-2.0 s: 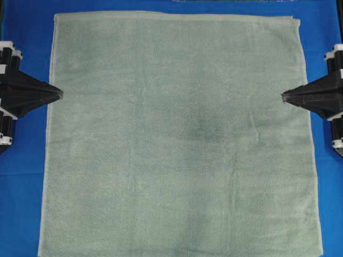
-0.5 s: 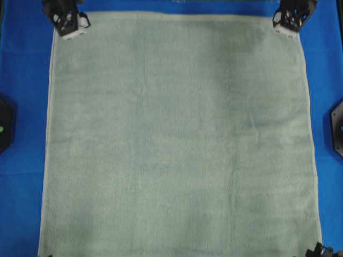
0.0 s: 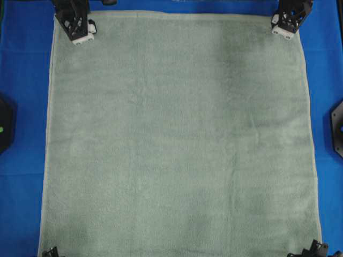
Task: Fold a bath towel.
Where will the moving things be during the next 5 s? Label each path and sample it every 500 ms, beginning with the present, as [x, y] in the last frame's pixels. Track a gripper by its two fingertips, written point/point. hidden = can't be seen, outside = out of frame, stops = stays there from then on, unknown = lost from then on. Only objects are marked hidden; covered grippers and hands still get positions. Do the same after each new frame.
green bath towel: [180, 138] [180, 137] [180, 136] [180, 142] [180, 169] [178, 190] stops
robot's left gripper: [90, 10]/[97, 34] [90, 19]/[91, 24] [86, 10]/[87, 16] [86, 30]/[87, 35] [78, 149]/[78, 155] [67, 237]/[67, 244] [81, 237]/[80, 244] [77, 206]/[75, 241] [73, 124]/[78, 157] [74, 106]/[80, 137] [81, 112]/[84, 140]
robot's right gripper: [272, 30]/[280, 7] [271, 30]/[274, 20] [271, 29]/[274, 18] [271, 46]/[275, 35] [275, 156]/[278, 144] [288, 252]/[289, 238] outside/[300, 247] outside/[303, 238] [291, 178]/[303, 147] [289, 148]/[301, 119] [282, 148]/[292, 123]

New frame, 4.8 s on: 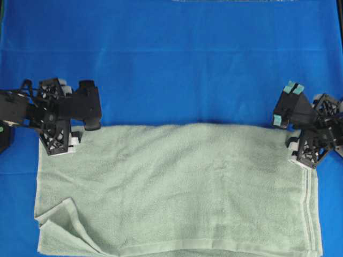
green bath towel: [178, 191] [178, 190] [177, 188] [177, 172] [183, 146] [194, 135] [205, 123] [214, 137] [217, 159] [198, 150] [179, 142]
robot's left gripper: [78, 108]/[82, 136] [81, 119]/[82, 137] [75, 121]/[76, 127] [63, 113]/[64, 120] [46, 122]/[48, 130] [62, 199]/[64, 207] [94, 215]/[95, 224] outside [97, 216]/[99, 225] [47, 159]/[50, 164] [44, 138]/[49, 150]
robot's right gripper: [283, 147]/[294, 120] [283, 142]/[288, 129] [280, 139]/[285, 127] [299, 125]/[306, 110] [301, 89]/[310, 72] outside outside [340, 27]/outside [284, 31]/[295, 16] [226, 21]/[232, 7] [218, 23]/outside

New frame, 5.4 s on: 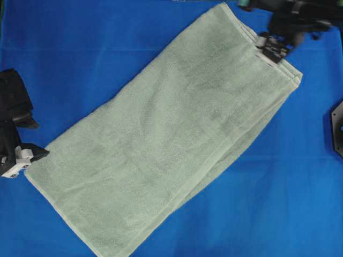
green bath towel: [163, 135] [163, 135] [163, 135] [163, 135] [162, 135] [155, 141] [143, 149] [133, 156] stops
robot's left gripper: [37, 124]/[49, 156] [43, 124]/[51, 159] [43, 124]/[51, 160] [43, 124]/[51, 159] [44, 124]/[52, 160] [48, 126]/[55, 162] [48, 126]/[56, 162] [51, 128]/[57, 164] [69, 155]/[55, 194] [84, 206]/[57, 239] [90, 208]/[66, 235]
robot's right gripper: [255, 46]/[273, 17] [267, 64]/[286, 37] [260, 73]/[277, 50] [264, 68]/[272, 57] [261, 69]/[269, 59] [208, 116]/[215, 103] [163, 167]/[167, 152] [156, 171]/[161, 154] [160, 170]/[170, 134] [171, 151]/[183, 118] [188, 141]/[201, 108]

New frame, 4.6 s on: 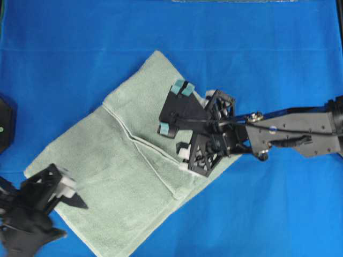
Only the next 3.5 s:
green bath towel: [133, 156] [134, 156] [134, 156] [135, 156] [147, 146] [169, 127] [173, 124] [173, 126]
robot's left gripper: [88, 205]/[62, 237] [92, 210]/[69, 235] [89, 216]/[84, 222] [85, 207]/[80, 212] [97, 179]/[92, 185] [201, 102]/[195, 106] [214, 98]/[200, 110] [205, 81]/[195, 114]
robot's right gripper: [173, 149]/[185, 115] [191, 137]/[204, 105] [200, 136]/[213, 103] [221, 131]/[234, 99] [236, 128]/[250, 96] [261, 128]/[274, 96] [263, 127]/[276, 94] [262, 123]/[274, 89]

